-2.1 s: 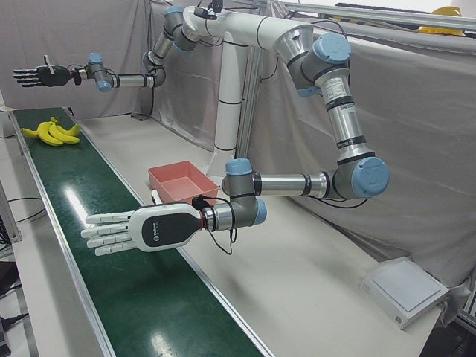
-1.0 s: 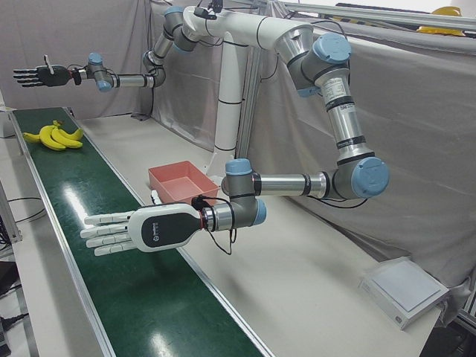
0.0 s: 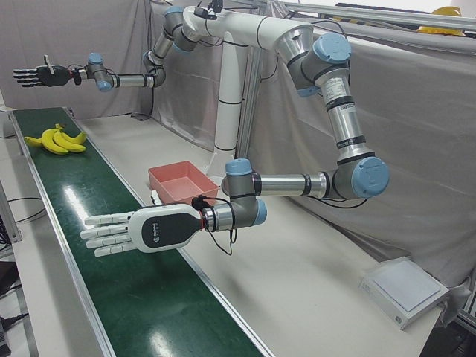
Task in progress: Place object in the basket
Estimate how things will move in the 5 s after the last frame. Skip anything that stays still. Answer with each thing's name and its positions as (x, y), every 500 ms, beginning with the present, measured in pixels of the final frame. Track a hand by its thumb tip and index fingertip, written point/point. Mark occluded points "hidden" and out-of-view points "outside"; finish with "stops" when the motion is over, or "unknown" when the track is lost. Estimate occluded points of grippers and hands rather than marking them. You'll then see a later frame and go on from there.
bunch of yellow bananas: (57, 141) (59, 143) (60, 145) (62, 147) (63, 150) (65, 152) (66, 154) (67, 157) (68, 159) (70, 162) (71, 165)
right robot hand: (154, 192)/(85, 221) (154, 192)/(85, 221) (153, 193)/(85, 221) (153, 193)/(85, 221) (153, 194)/(85, 222) (153, 194)/(85, 221) (153, 194)/(85, 221) (153, 194)/(84, 221) (153, 195)/(84, 221) (151, 193)/(85, 210) (150, 190)/(87, 197)

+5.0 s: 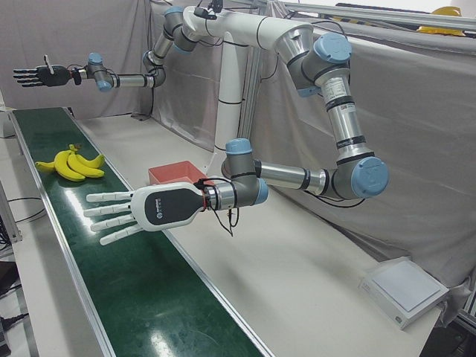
bunch of yellow bananas: (71, 164) (73, 166) (74, 169) (76, 173) (78, 176) (79, 180) (81, 184) (83, 187) (85, 191) (88, 195) (90, 198)
right robot hand: (150, 190)/(87, 198) (142, 182)/(80, 186) (134, 175)/(74, 177) (126, 169)/(72, 175) (122, 163)/(71, 167) (118, 157)/(71, 159) (113, 161)/(67, 161) (108, 166)/(62, 167) (104, 172)/(58, 174) (102, 177)/(58, 182) (100, 182)/(58, 191)

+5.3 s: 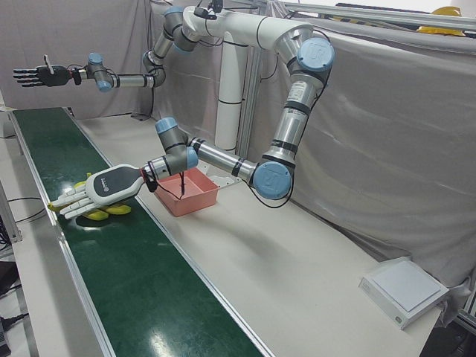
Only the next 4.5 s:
bunch of yellow bananas: (92, 201) (110, 198) (125, 175) (138, 147) (160, 142) (171, 149) (170, 161) (169, 173) (169, 178) (170, 178)
right robot hand: (99, 186)/(58, 197) (107, 185)/(76, 197) (119, 163)/(92, 173) (132, 134)/(108, 141) (154, 131)/(134, 137) (170, 132)/(148, 140) (178, 130)/(148, 143) (186, 129)/(149, 145) (192, 122)/(150, 143) (195, 113)/(153, 137)

